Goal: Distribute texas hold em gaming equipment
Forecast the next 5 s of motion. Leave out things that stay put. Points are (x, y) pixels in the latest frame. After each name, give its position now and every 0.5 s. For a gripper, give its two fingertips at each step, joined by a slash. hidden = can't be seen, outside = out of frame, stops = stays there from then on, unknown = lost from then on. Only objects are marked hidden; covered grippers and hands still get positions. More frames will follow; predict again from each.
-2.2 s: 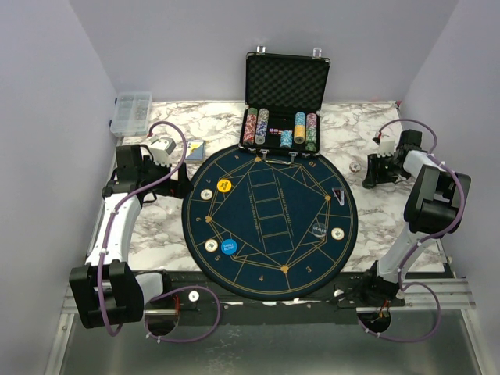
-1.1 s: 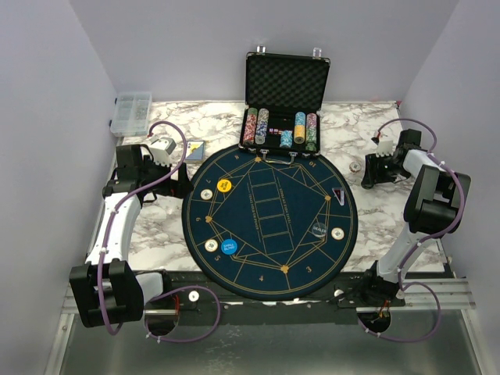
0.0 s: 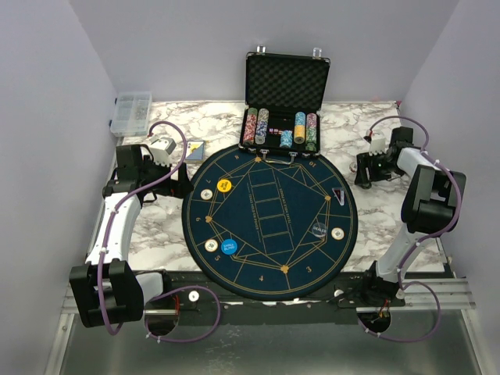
green poker chip: (366, 184) (366, 184) (366, 184) (362, 176) hidden hidden (292, 207) stops
green poker chip: (366, 184) (366, 184) (366, 184) (362, 177) hidden hidden (292, 208) stops
right gripper: (363, 187)/(355, 182) (365, 187)/(359, 182) (366, 187)/(361, 182) (363, 180)/(357, 175) (328, 191)/(322, 185) (300, 201)/(293, 195) (312, 185)/(305, 179) (342, 183)/(333, 182) (372, 181)/(361, 185) (370, 184)/(360, 185) (370, 184)/(360, 184)

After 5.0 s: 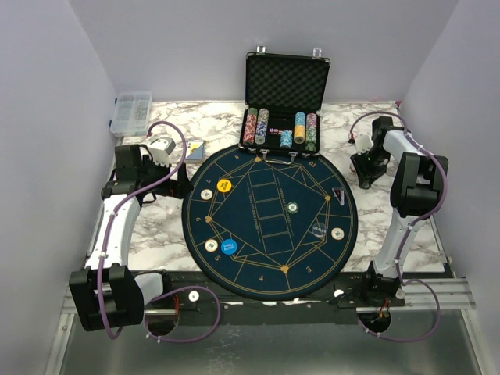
green poker chip: (366, 184) (366, 190) (348, 209) (322, 235) (313, 245) (313, 245) (315, 246) (320, 246) (328, 246) (334, 244) (334, 244)
right gripper: (370, 184)/(360, 184) (371, 191)/(361, 191) (352, 208)/(343, 209) (340, 230)/(330, 229) (326, 245)/(313, 241) (316, 249)/(306, 244) (315, 250)/(307, 245) (321, 250)/(313, 246) (323, 246)/(314, 242) (315, 231)/(304, 227) (298, 208)/(288, 204)

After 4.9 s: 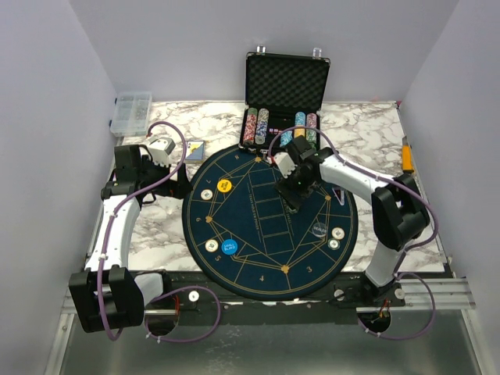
left gripper: (192, 186)/(187, 195) (192, 186)/(187, 195) (192, 186)/(187, 195) (192, 186)/(187, 195) (192, 186)/(187, 195) (192, 186)/(187, 195) (192, 186)/(187, 195) (192, 186)/(187, 195) (192, 186)/(187, 195) (191, 185)/(185, 194) (182, 183)/(175, 189)
right gripper: (298, 208)/(287, 204) (298, 209)/(289, 205) (293, 211)/(286, 205) (292, 212)/(284, 205) (289, 212)/(282, 206) (278, 217)/(271, 213) (289, 214)/(278, 208) (290, 215)/(281, 208) (289, 213)/(281, 207) (280, 215)/(273, 209) (252, 236)/(243, 232)

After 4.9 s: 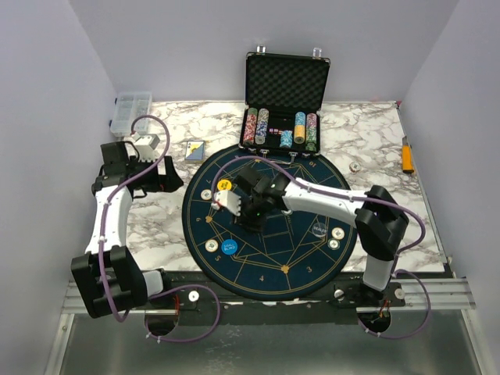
right gripper: (259, 231)/(250, 227) (230, 255)/(218, 251) (225, 261)/(215, 256) (223, 260)/(211, 256) (267, 221)/(258, 215) (290, 214)/(281, 207) (292, 216)/(284, 208) (290, 215)/(281, 208) (284, 213)/(276, 207) (275, 209)/(267, 204) (241, 195)/(234, 189)

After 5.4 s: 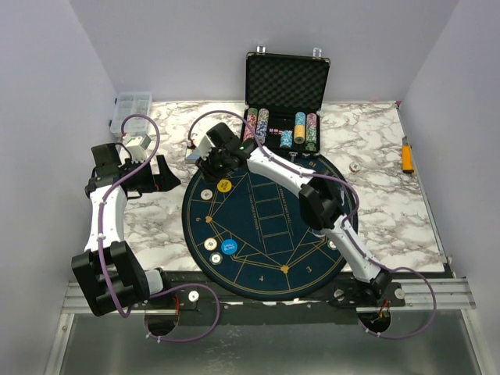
red and white poker chip: (355, 166) (355, 166) (355, 166) (355, 166) (355, 166) (355, 166) (355, 166) (355, 166) (355, 166) (355, 157) (333, 171)
left gripper: (180, 182)/(172, 189) (180, 181)/(172, 188) (180, 180)/(172, 187) (187, 184)/(182, 193) (191, 187)/(186, 196) stops
right gripper: (211, 182)/(205, 176) (212, 184)/(206, 179) (214, 183)/(205, 176) (310, 164)/(302, 159) (359, 166)/(350, 167) (357, 170)/(347, 171) (358, 167)/(350, 166) (359, 167)/(351, 166) (359, 166)/(352, 165) (358, 158)/(349, 156) (336, 173)/(328, 170)

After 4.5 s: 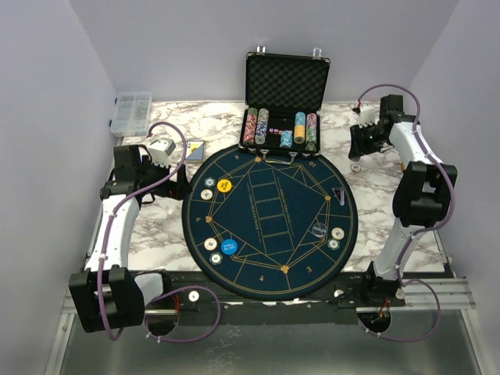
red and white poker chip: (355, 157) (333, 172) (339, 205) (340, 216) stops
right gripper: (358, 158)/(349, 155) (336, 173)/(328, 170) (343, 204)/(334, 204) (345, 215)/(335, 215) (347, 216)/(337, 219) (351, 198)/(340, 200) (358, 172)/(346, 175) (360, 167)/(348, 170) stops

